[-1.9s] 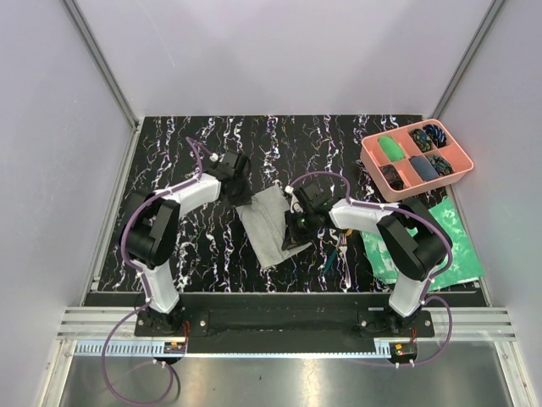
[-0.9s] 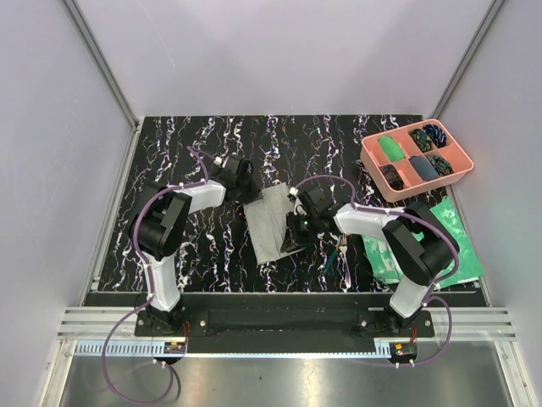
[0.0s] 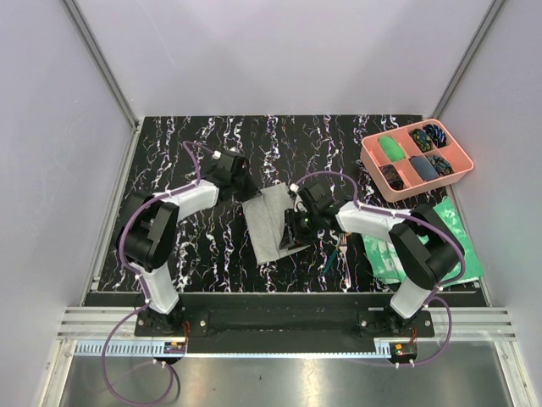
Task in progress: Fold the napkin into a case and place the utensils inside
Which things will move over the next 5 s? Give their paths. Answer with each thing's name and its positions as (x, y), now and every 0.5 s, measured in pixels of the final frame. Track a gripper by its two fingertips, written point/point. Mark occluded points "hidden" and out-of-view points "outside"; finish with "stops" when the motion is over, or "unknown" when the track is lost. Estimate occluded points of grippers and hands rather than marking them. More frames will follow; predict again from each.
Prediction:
robot's left gripper: (261, 193)/(261, 193) (264, 197)/(264, 197) (262, 195)/(267, 193) (258, 190)/(258, 190) (259, 193)/(259, 193) (261, 192)/(261, 192) (261, 192)/(261, 192) (257, 190)/(265, 184) (271, 226)/(284, 226) (285, 243)/(302, 249) (288, 246)/(300, 250)
robot's right gripper: (281, 248)/(288, 248) (280, 247)/(285, 247) (277, 249)/(282, 249) (262, 230)/(269, 230) (243, 218)/(244, 218) (249, 235)/(250, 236) (263, 251)/(264, 251) (284, 228)/(298, 230) (299, 219)/(310, 222) (291, 232)/(303, 239) (307, 219)/(322, 229)

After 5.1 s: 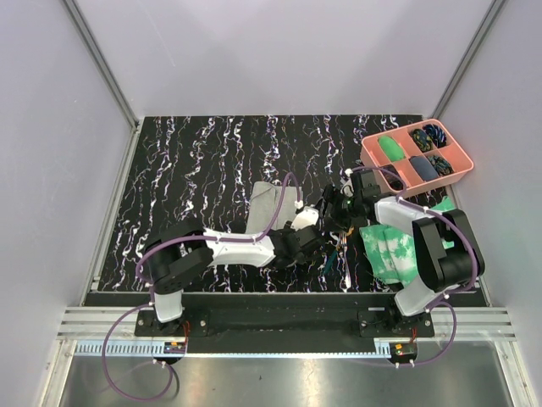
grey cloth napkin: (274, 220) (274, 220) (276, 223) (277, 225) (278, 227) (277, 229) (273, 230) (272, 231) (287, 235) stops
robot's left gripper: (290, 246)/(299, 250) (293, 250)/(293, 250) (292, 244)/(292, 244) (291, 247)/(291, 247) (293, 248)/(293, 248) (295, 252)/(295, 252) (283, 253)/(283, 253) (290, 252)/(290, 252) (306, 254)/(306, 254) (297, 261)/(297, 261) (291, 259)/(299, 261)
robot's right gripper: (307, 218)/(322, 228) (302, 220)/(317, 230) (294, 216)/(306, 226) (296, 205)/(304, 212) (300, 203)/(303, 205) (306, 205)/(306, 205) (287, 199)/(287, 199) (291, 198)/(291, 198) (307, 202)/(307, 202) (302, 204)/(302, 204) (294, 202)/(294, 202)

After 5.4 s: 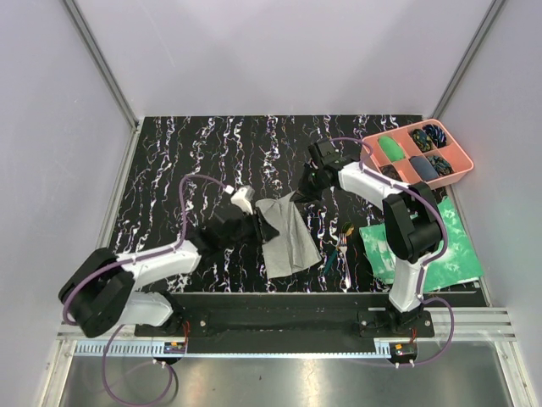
grey cloth napkin: (287, 237) (289, 236) (287, 235) (284, 235) (281, 235) stops
robot's left gripper: (275, 233)/(278, 232) (274, 233)/(274, 233) (278, 230)/(278, 230) (277, 230)/(277, 230) (257, 230)/(258, 229) (264, 226)/(264, 226) (258, 230)/(259, 230) (245, 228)/(249, 227) (245, 219)/(250, 218) (273, 221)/(276, 220) (273, 223)/(276, 222)
robot's right gripper: (293, 201)/(293, 201) (285, 205)/(285, 205) (269, 206)/(269, 206) (269, 216)/(269, 216) (267, 212)/(267, 212) (263, 210)/(263, 210) (262, 208)/(262, 208) (254, 204)/(259, 214) (257, 196)/(270, 205) (290, 232)/(293, 233) (282, 253)/(283, 253)

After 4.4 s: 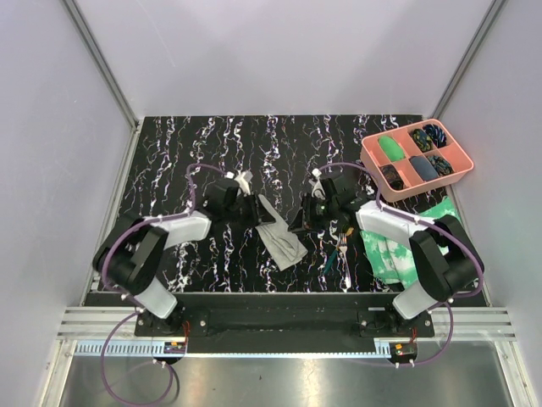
robot's left gripper: (271, 220)/(274, 219) (273, 223)/(276, 222) (258, 200)/(270, 197) (246, 207)/(262, 202) (253, 206)/(259, 205) (257, 203)/(257, 203) (265, 198)/(265, 198) (261, 199)/(261, 199) stops
robot's right gripper: (289, 230)/(292, 230) (283, 252)/(284, 252) (278, 242)/(284, 243) (276, 219)/(284, 218) (288, 246)/(293, 246) (289, 247)/(295, 246) (272, 206)/(284, 200) (260, 213)/(269, 207) (254, 211)/(263, 203) (258, 207)/(265, 201) (261, 206)/(261, 206)

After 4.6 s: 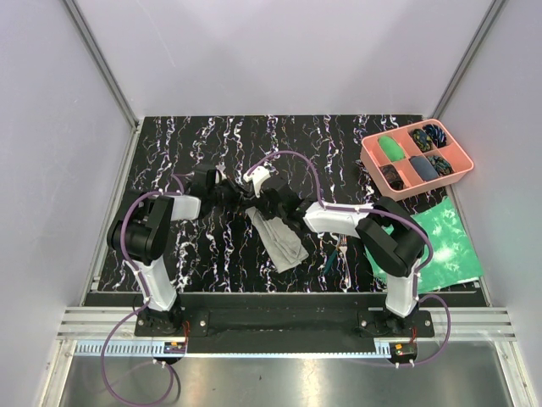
grey cloth napkin: (277, 236) (278, 237) (279, 237) (279, 237) (279, 237) (280, 237) (281, 238) (285, 241) stops
robot's left gripper: (261, 200)/(261, 200) (261, 201)/(261, 201) (257, 205)/(261, 199) (246, 201)/(249, 199) (254, 215)/(257, 214) (249, 215)/(256, 214) (253, 214)/(253, 214) (250, 213)/(256, 211) (253, 210)/(255, 210) stops
robot's right gripper: (258, 207)/(264, 202) (261, 206)/(261, 206) (262, 208)/(262, 208) (262, 208)/(262, 208) (264, 203)/(264, 203) (263, 206)/(263, 206) (264, 211)/(264, 211) (266, 217)/(266, 217) stops

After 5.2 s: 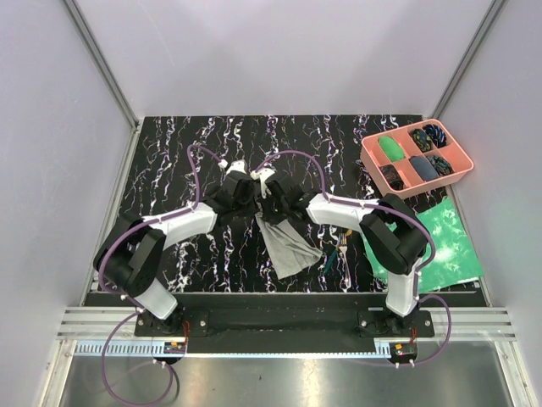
grey cloth napkin: (285, 242) (283, 242) (281, 242) (279, 242) (275, 243) (271, 245) (267, 247) stops
robot's left gripper: (257, 206)/(257, 206) (257, 208)/(257, 208) (259, 209)/(259, 209) (255, 210)/(255, 210) (254, 211)/(254, 211) (252, 211)/(252, 211) (247, 212)/(252, 211) (246, 216)/(249, 215) (247, 218)/(247, 218) (250, 217)/(250, 217) (243, 220)/(243, 220)
robot's right gripper: (265, 218)/(265, 218) (268, 219)/(268, 219) (264, 217)/(264, 217) (259, 219)/(259, 219) (257, 219)/(257, 219) (254, 219)/(254, 219) (253, 222)/(253, 222) (252, 224)/(252, 224) (252, 224)/(252, 224) (251, 224)/(251, 224) (245, 223)/(245, 223)

